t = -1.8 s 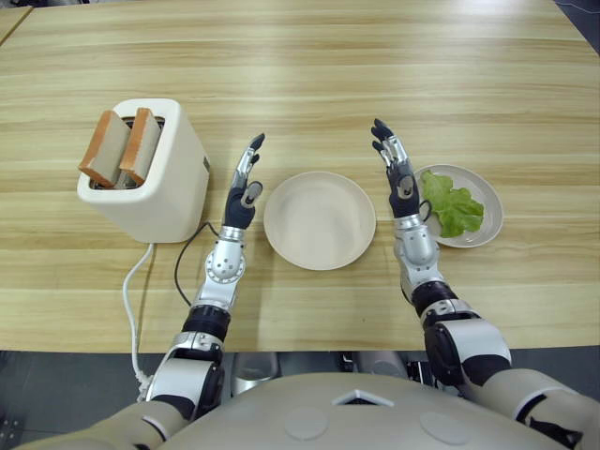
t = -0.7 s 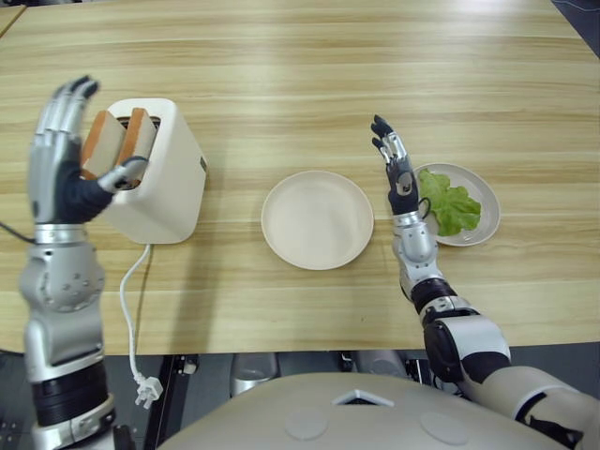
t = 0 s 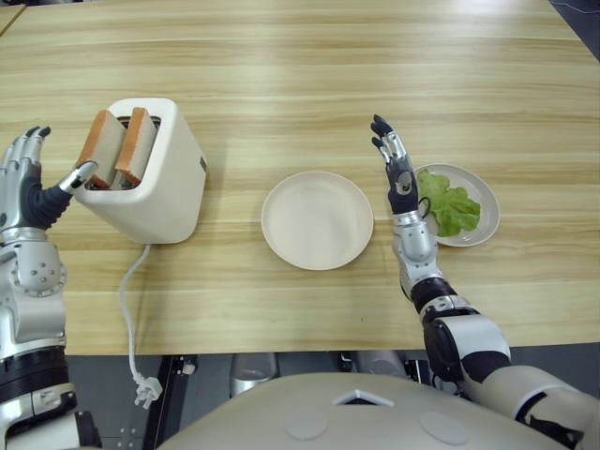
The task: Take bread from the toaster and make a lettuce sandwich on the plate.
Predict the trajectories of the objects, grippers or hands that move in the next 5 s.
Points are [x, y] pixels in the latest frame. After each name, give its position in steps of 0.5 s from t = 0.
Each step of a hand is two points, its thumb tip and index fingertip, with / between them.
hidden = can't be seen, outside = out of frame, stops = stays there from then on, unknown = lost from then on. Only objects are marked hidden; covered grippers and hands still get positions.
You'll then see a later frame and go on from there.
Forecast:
white bread slice: [103, 151] [105, 150] [108, 148] [100, 134] [54, 72] [139, 58] [274, 152] [320, 211] [322, 215] [324, 219] [324, 219]
left robot hand: [95, 165]/[49, 129] [110, 166]/[64, 130] [113, 166]/[74, 129] [100, 153]/[71, 115] [33, 88]/[20, 46] [114, 67]/[97, 28] [260, 147]/[247, 118] [306, 186]/[300, 159] [301, 167]/[292, 133] [297, 149]/[285, 107] [291, 146]/[278, 103]
right robot hand: [404, 175]/[375, 115] [402, 177]/[373, 117] [401, 176]/[373, 117] [407, 174]/[381, 114] [440, 169]/[422, 98] [461, 188]/[471, 128] [451, 207]/[477, 159] [439, 212]/[463, 165] [435, 214]/[458, 168] [431, 215]/[452, 172] [441, 207]/[453, 169]

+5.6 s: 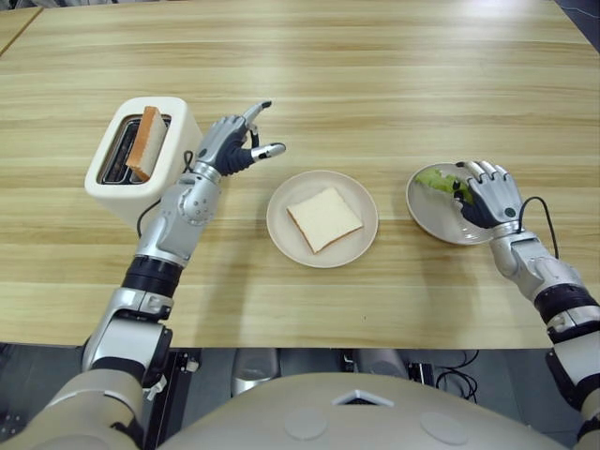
white bread slice: [148, 146] [148, 146] [148, 145] [146, 145] [145, 145] [144, 145] [143, 145] [136, 143] [137, 140] [212, 145] [288, 151]
green lettuce leaf: [447, 185] [412, 142] [323, 175] [316, 206] [313, 214] stops
left robot hand: [284, 147]/[270, 103] [269, 161]/[253, 119] [251, 134]/[230, 54] [160, 111]/[118, 35] [133, 114]/[90, 52] [156, 162]/[115, 122] [155, 164]/[110, 134] [141, 162]/[99, 124] [139, 155]/[101, 115] [204, 150]/[177, 119] [269, 145]/[254, 123]
right robot hand: [457, 194]/[457, 164] [426, 161]/[424, 141] [343, 185]/[335, 169] [335, 213]/[328, 204] [326, 234]/[313, 190] [340, 203]/[333, 139] [342, 194]/[337, 127] [346, 197]/[342, 131] [344, 199]/[341, 135] [361, 201]/[360, 133] [378, 203]/[380, 131]

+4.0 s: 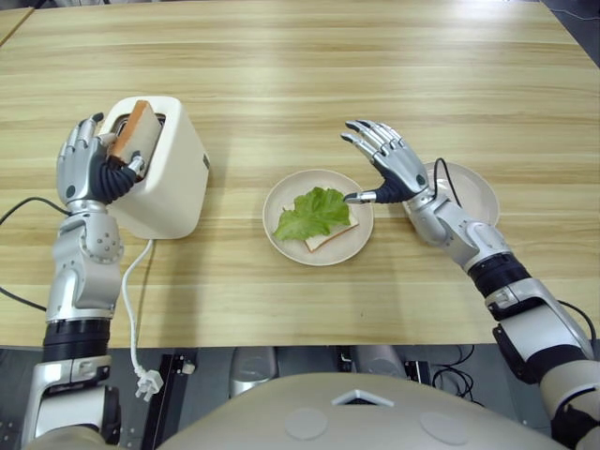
white bread slice: [137, 140] [212, 145] [288, 151] [329, 179] [330, 195] [326, 197] [326, 201] [327, 206] stops
left robot hand: [139, 155]/[101, 115] [204, 150]/[177, 119] [269, 145]/[254, 123] [308, 168]/[295, 154] [310, 184]/[298, 171] [307, 185]/[296, 172] [307, 189]/[297, 176] [304, 182]/[302, 176] [300, 176]/[304, 173] [288, 139]/[279, 112] [274, 113]/[260, 68]
right robot hand: [344, 199]/[341, 135] [361, 201]/[360, 133] [378, 203]/[380, 131] [382, 210]/[383, 139] [380, 215]/[380, 146] [376, 220]/[374, 153] [371, 228]/[365, 161] [361, 251]/[344, 188] [345, 268]/[324, 214] [340, 268]/[319, 223] [354, 244]/[336, 208]

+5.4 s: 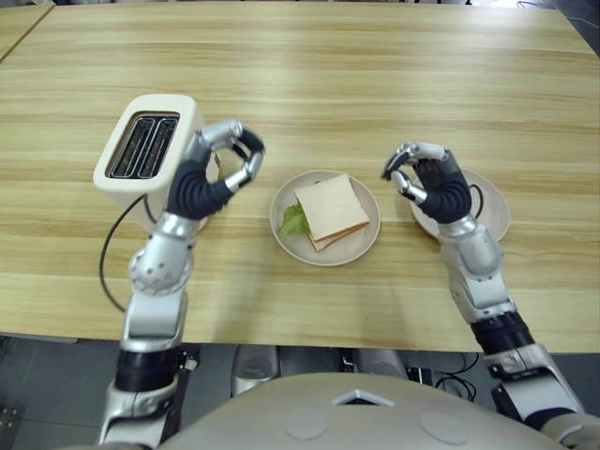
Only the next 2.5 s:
white bread slice: [326, 218] [325, 220] [324, 199] [323, 178] [322, 157] [327, 157]
white bread slice: [331, 207] [330, 209] [329, 188] [328, 168] [327, 147] [332, 146]
green lettuce leaf: [318, 211] [317, 213] [316, 192] [316, 172] [315, 152] [319, 151]
round beige plate: [325, 217] [323, 219] [323, 198] [322, 177] [322, 157] [326, 155]
left robot hand: [258, 155]/[262, 148] [288, 288]/[294, 280] [284, 257]/[289, 250] [280, 226]/[284, 219] [277, 195]/[279, 188] [273, 179]/[285, 136]
right robot hand: [394, 175]/[384, 175] [357, 292]/[351, 283] [354, 263]/[349, 254] [351, 235]/[348, 225] [348, 207]/[346, 196] [395, 185]/[368, 138]

